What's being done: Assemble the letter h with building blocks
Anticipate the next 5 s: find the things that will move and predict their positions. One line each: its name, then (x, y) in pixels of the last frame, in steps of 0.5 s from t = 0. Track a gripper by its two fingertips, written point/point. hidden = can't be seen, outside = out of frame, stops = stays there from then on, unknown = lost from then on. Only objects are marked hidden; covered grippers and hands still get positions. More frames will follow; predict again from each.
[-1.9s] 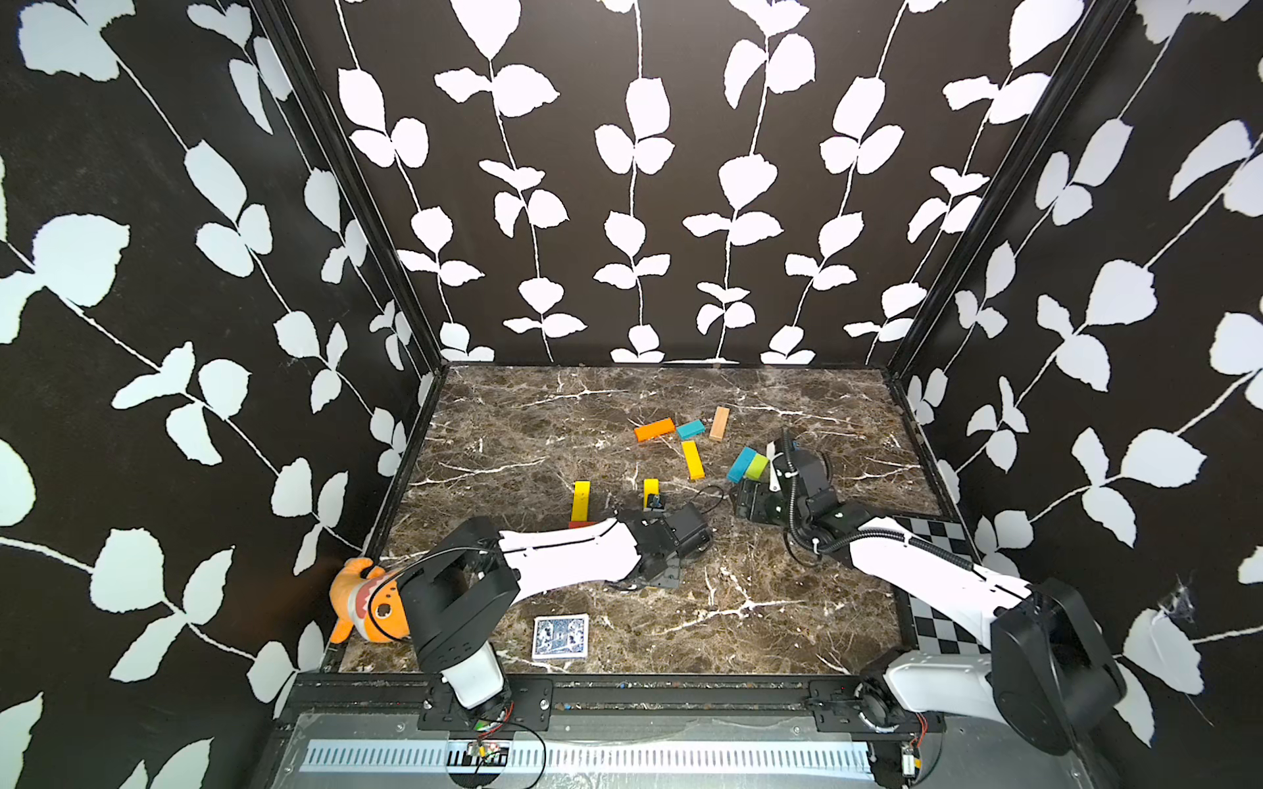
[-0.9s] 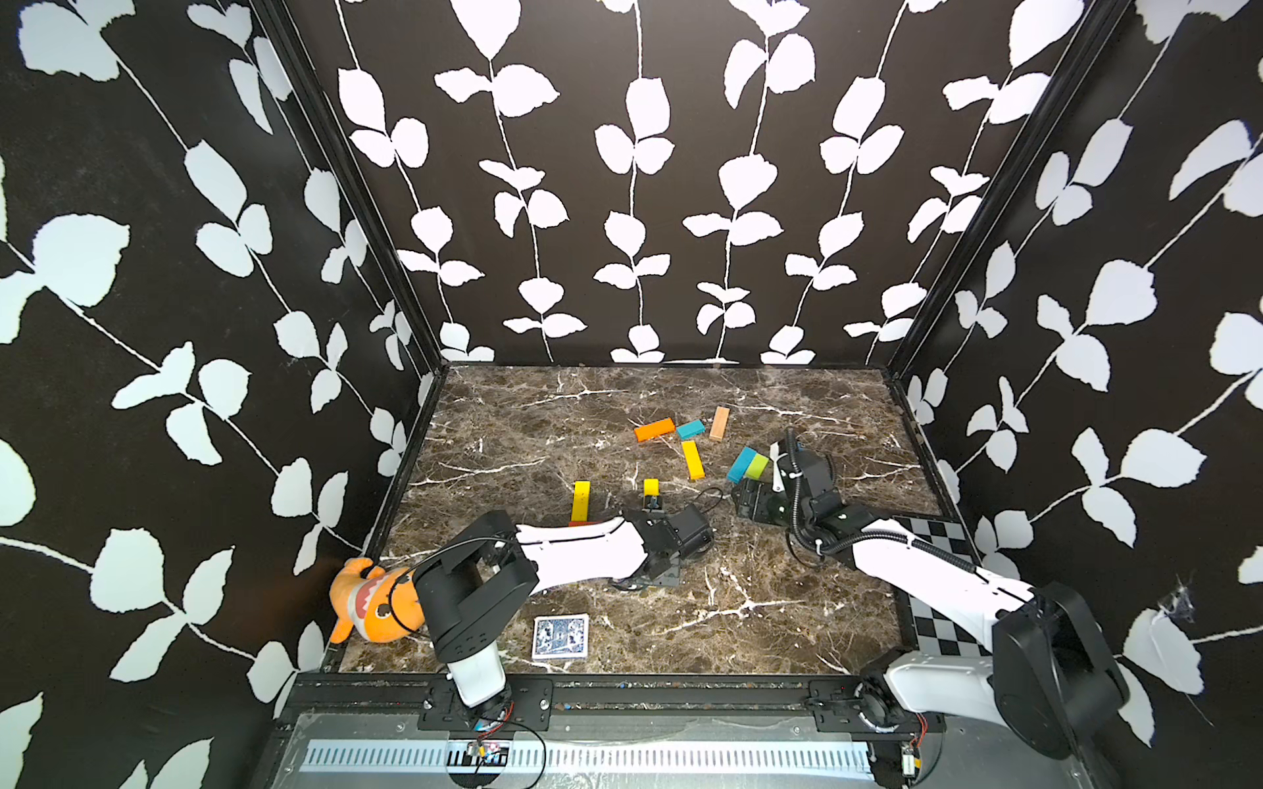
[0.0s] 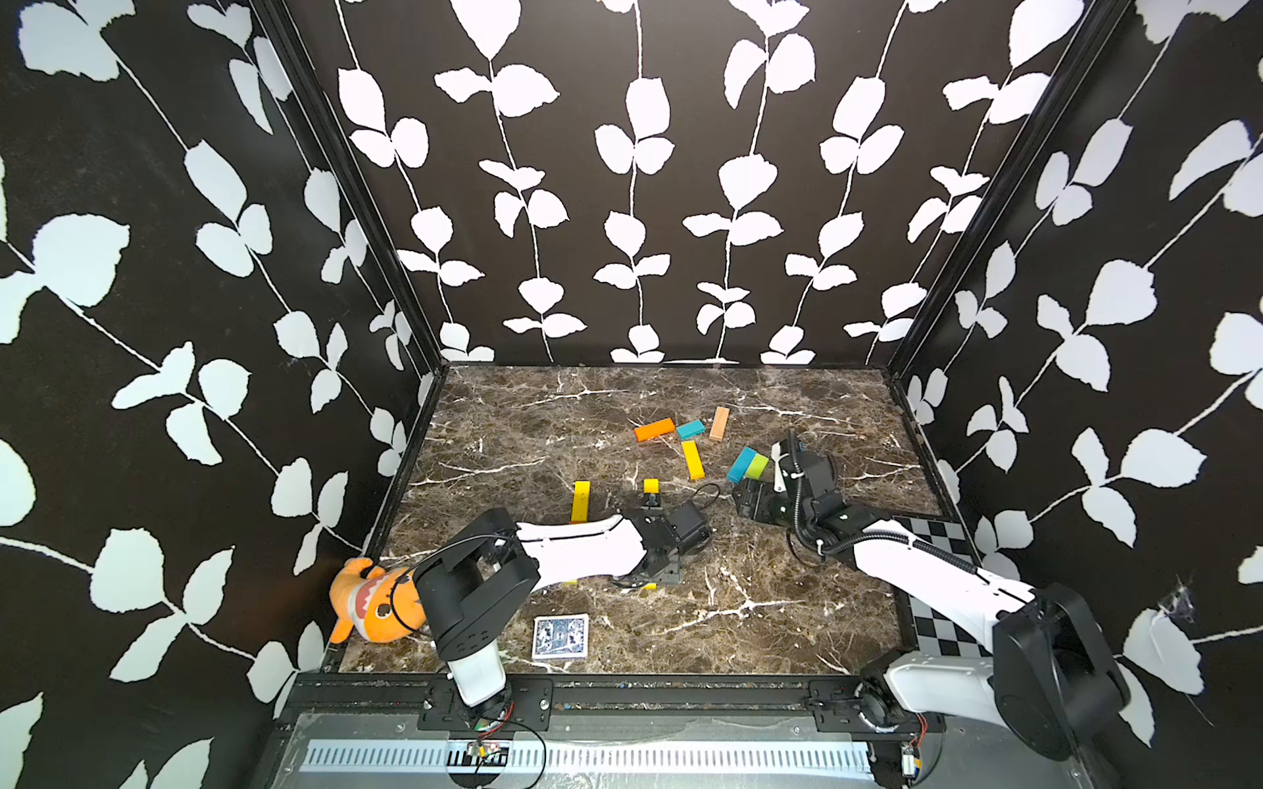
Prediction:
left gripper: (637, 570)/(669, 576) (663, 537)/(685, 544) (611, 552)/(635, 557) (581, 562)/(608, 566) (575, 565)/(602, 570) stops
right gripper: (738, 513)/(740, 489) (726, 523)/(728, 497) (666, 554)/(673, 532) (636, 573)/(653, 559) (637, 577)/(657, 567) (642, 585)/(663, 584) (643, 590)/(665, 601) stops

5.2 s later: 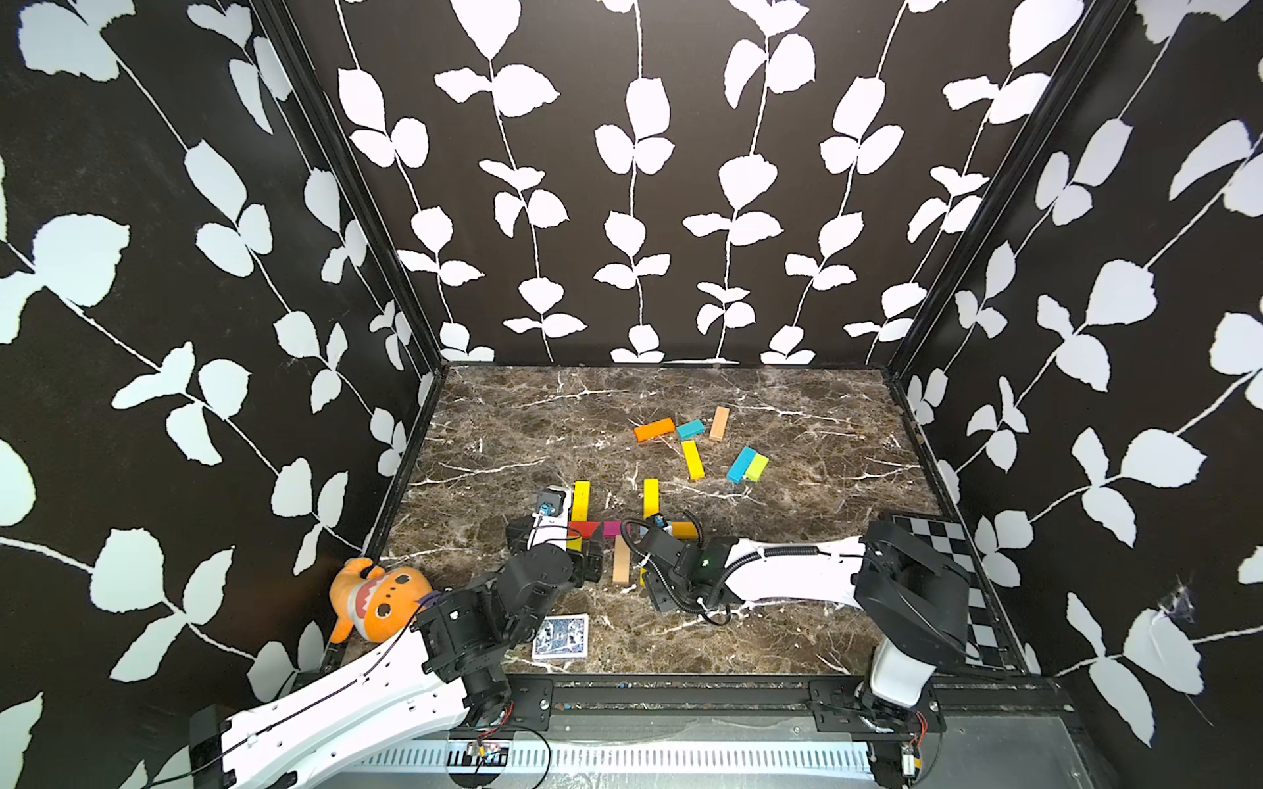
right gripper: (645, 588)/(665, 602) (645, 576)/(664, 591) (641, 537)/(661, 548) (635, 495)/(657, 501) (634, 495)/(657, 501) (634, 492)/(657, 499) (637, 485)/(659, 491) (639, 477)/(661, 483) (677, 455)/(710, 459) (680, 465)/(710, 469) (684, 469)/(710, 472)

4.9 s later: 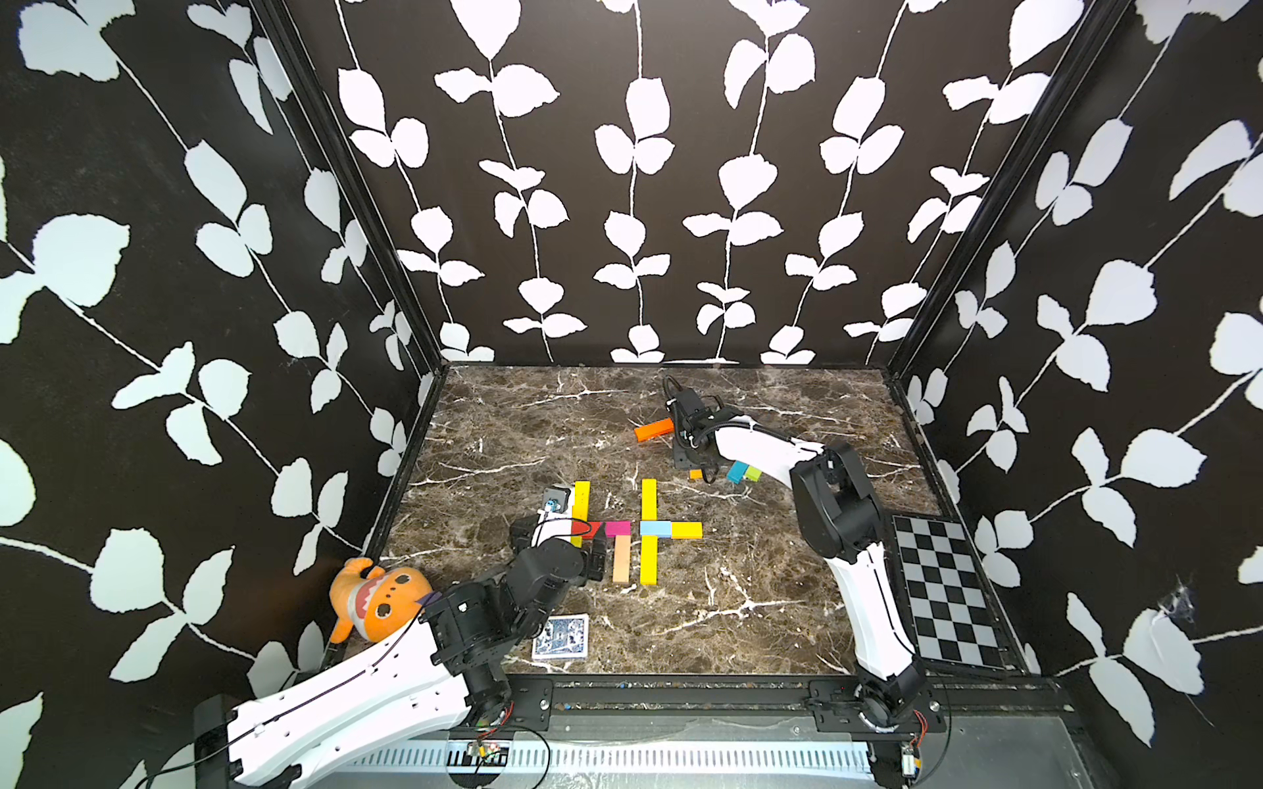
long golden yellow block: (693, 462) (703, 485) hidden hidden hidden hidden hidden (695, 564) stops
left gripper: (574, 564)/(602, 570) (573, 564)/(600, 570) (568, 566)/(596, 572) (567, 568)/(594, 574) (566, 568)/(594, 574) (566, 568)/(594, 574) (566, 568)/(594, 574) (566, 568)/(594, 574) (567, 568)/(594, 574) (568, 568)/(596, 574) (591, 536)/(616, 541)
right gripper: (683, 464)/(708, 467) (691, 490)/(717, 492) (690, 561)/(714, 565) (684, 583)/(708, 589) (681, 578)/(707, 584) (681, 574)/(707, 580) (681, 570)/(707, 574) (681, 566)/(708, 570) (680, 566)/(709, 570) (678, 560)/(711, 563) (695, 530)/(720, 539)

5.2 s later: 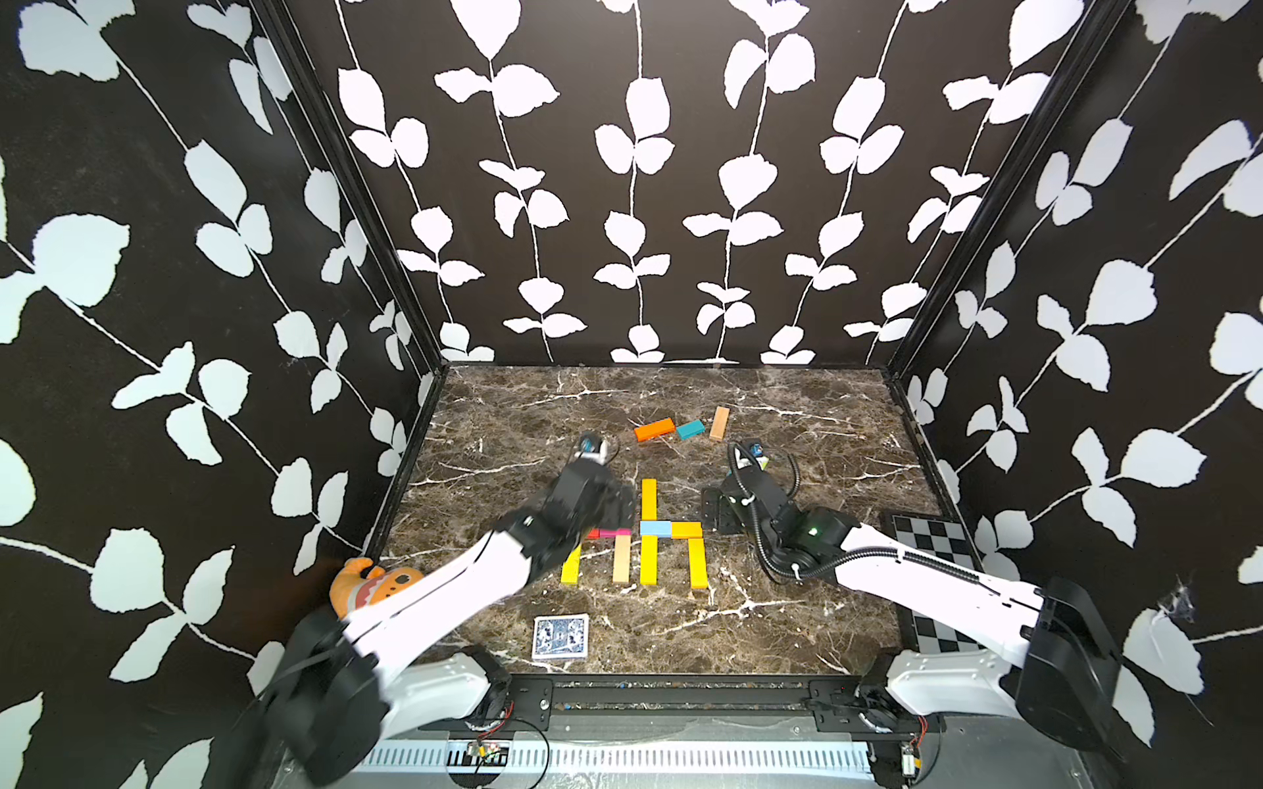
long orange block: (655, 428) hidden hidden (652, 432) (665, 435) (687, 434) hidden hidden hidden hidden hidden
left gripper: (606, 515)/(629, 519) (630, 462)/(652, 473) (646, 429)/(664, 443) (646, 430)/(663, 441) (655, 442)/(676, 449) (688, 477)/(709, 482) (715, 514)/(736, 519) (722, 517)/(746, 521) stops
right gripper: (707, 517)/(728, 529) (725, 525)/(745, 540) (737, 530)/(757, 546) (740, 527)/(761, 544) (750, 520)/(767, 538) (771, 513)/(784, 533) (789, 514)/(800, 537) stops

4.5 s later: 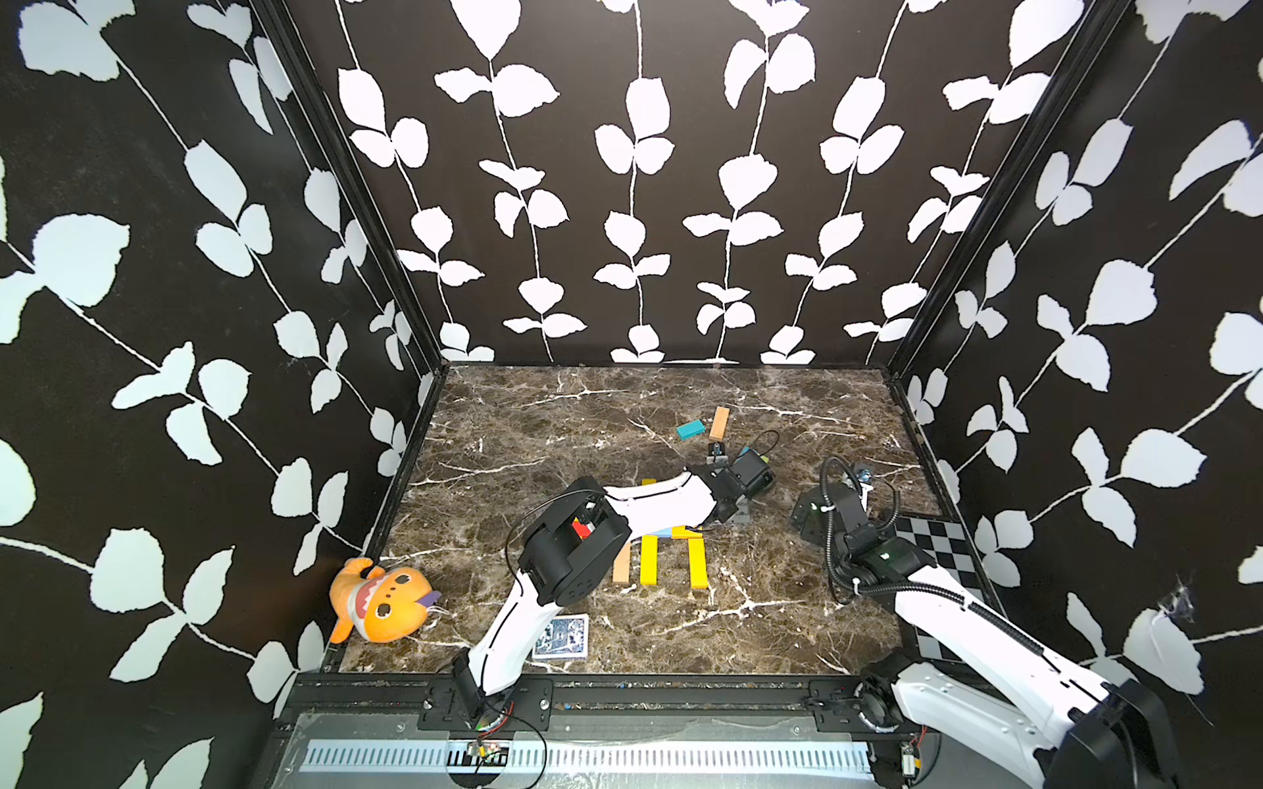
left gripper: (718, 513)/(744, 517) (716, 513)/(746, 516) (720, 500)/(751, 500) (697, 525)/(721, 509) (657, 559)/(682, 521) (637, 569)/(664, 521) (634, 572)/(658, 523) stops
right gripper: (795, 513)/(807, 538) (795, 514)/(807, 540) (792, 516)/(804, 540) (775, 517)/(783, 542) (749, 509)/(760, 532) (733, 499)/(750, 522) (730, 496)/(748, 520) (724, 486)/(742, 507) (713, 470)/(733, 487) (703, 454)/(724, 468) (730, 466)/(752, 483)

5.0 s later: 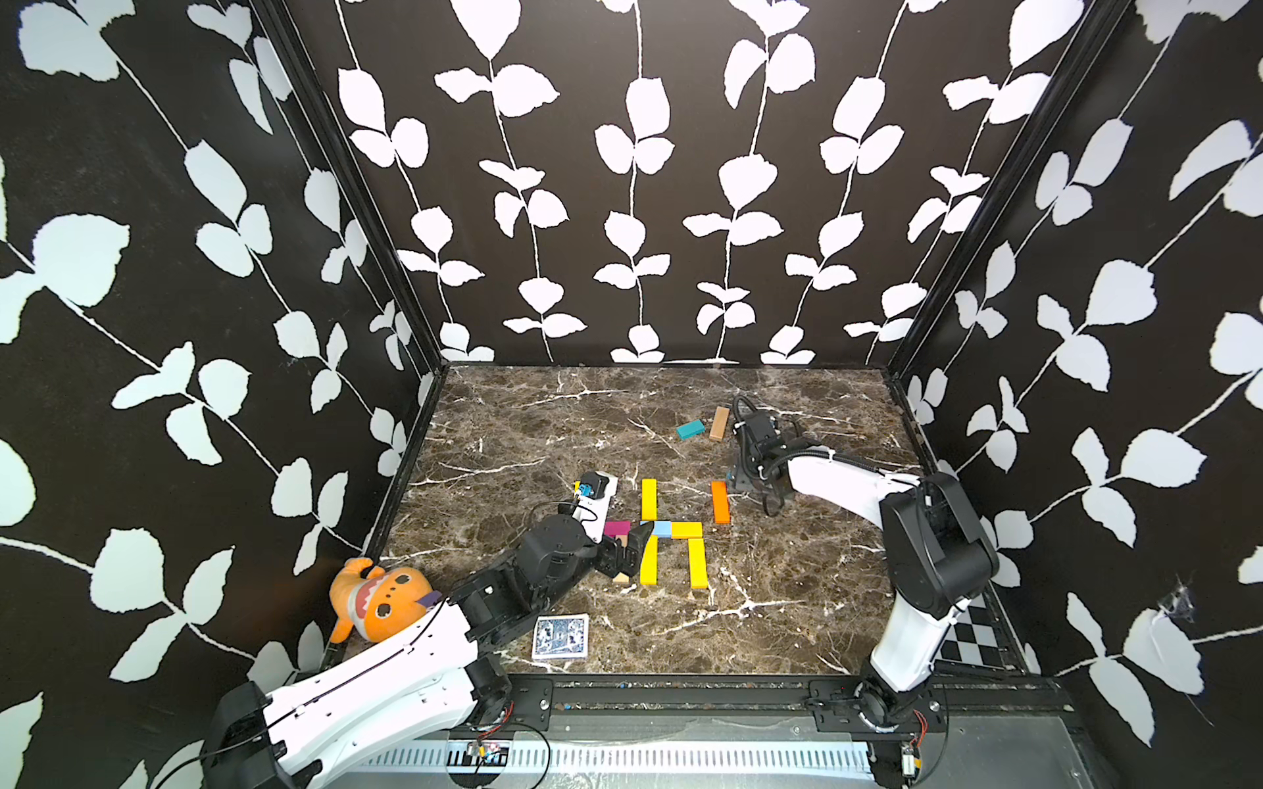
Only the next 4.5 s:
right gripper: (730, 466)/(752, 483) (739, 473)/(760, 490) (748, 474)/(768, 491) (755, 496)/(775, 510) (747, 556)/(768, 568) (734, 583)/(756, 596) (727, 589)/(748, 604) (733, 582)/(753, 598) (742, 570)/(762, 586) (754, 578)/(778, 591)

